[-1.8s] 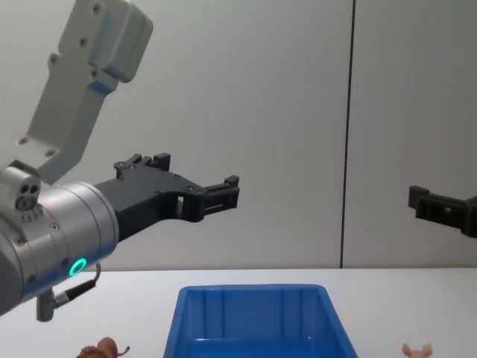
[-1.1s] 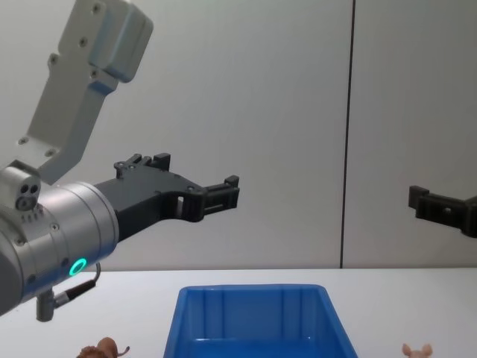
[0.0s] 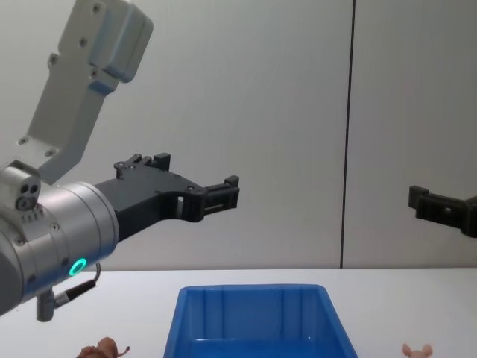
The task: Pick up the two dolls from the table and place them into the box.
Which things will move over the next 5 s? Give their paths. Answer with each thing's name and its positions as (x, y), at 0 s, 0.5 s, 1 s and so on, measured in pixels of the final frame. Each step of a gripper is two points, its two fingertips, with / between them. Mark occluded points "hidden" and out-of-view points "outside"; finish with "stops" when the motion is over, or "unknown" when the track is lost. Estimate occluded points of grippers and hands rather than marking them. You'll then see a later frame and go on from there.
right gripper: (414, 197)/(476, 182) (440, 201)/(476, 186) outside outside outside outside outside outside outside outside (447, 272)/(451, 265)

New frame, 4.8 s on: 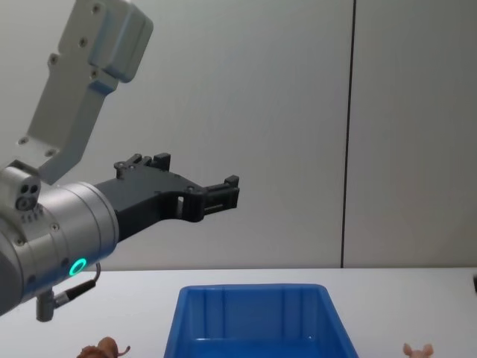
blue toy: hidden hidden (341, 232) (274, 280) hidden hidden (217, 353) (214, 354) stops
right gripper: (476, 283)/(476, 277) (403, 255)/(411, 248) (331, 226)/(346, 220) (233, 266)/(252, 257) (178, 303)/(229, 277) (208, 292)/(274, 262) (313, 253)/(374, 233) (401, 251)/(455, 237) (454, 299)/(476, 283) (459, 335)/(476, 320) (434, 357)/(476, 348)

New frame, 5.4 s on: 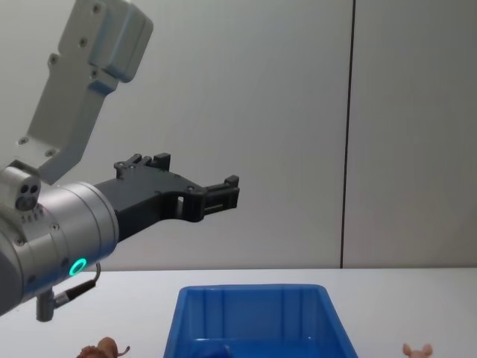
pink toy pig: (418, 354) (414, 353) (407, 351) (401, 349) (395, 292) (358, 247) (317, 236) hidden hidden hidden hidden
left gripper: (164, 164)/(233, 190) (164, 164)/(233, 190) (164, 164)/(233, 190) (164, 164)/(233, 190) (164, 164)/(233, 190) (164, 164)/(233, 190) (164, 164)/(233, 190) (164, 164)/(233, 190) (164, 164)/(233, 190) (162, 167)/(231, 192) (155, 174)/(225, 198)
right gripper: outside outside outside outside (374, 307)/(397, 298) (340, 273)/(360, 264) (284, 260)/(312, 247) (232, 264)/(275, 241) (241, 252)/(286, 230) (303, 234)/(349, 213) (374, 219)/(427, 200)

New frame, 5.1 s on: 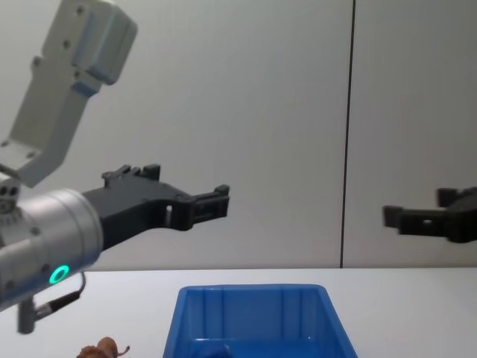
brown toy lion: (101, 353) (101, 353) (101, 353) (101, 353) (101, 353) (101, 353) (101, 353) (101, 353) (102, 351) (100, 334) (119, 279)
left gripper: (154, 175)/(224, 199) (107, 221)/(180, 238) (85, 280)/(159, 289) (89, 303)/(147, 311) (92, 326)/(136, 333) (97, 340)/(132, 346) (101, 348)/(134, 354) (105, 352)/(133, 357) (106, 351)/(123, 357) (105, 331)/(122, 336) (123, 271)/(141, 274)
right gripper: (388, 216)/(442, 198) (469, 203)/(476, 188) outside outside outside outside outside outside outside outside outside

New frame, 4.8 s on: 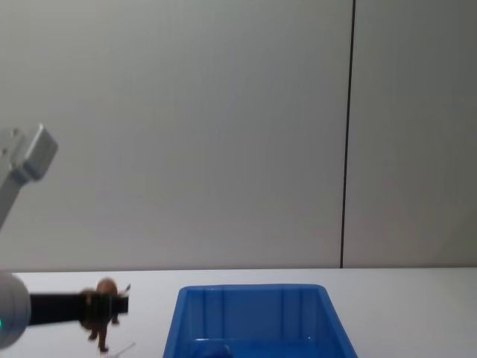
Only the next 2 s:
brown toy lion: (101, 310) (146, 233) (209, 209) (264, 274) (285, 328)
left gripper: (107, 301)/(124, 304) (148, 225)/(166, 228) (211, 199)/(228, 201) (244, 226)/(283, 229) (249, 219)/(295, 218)

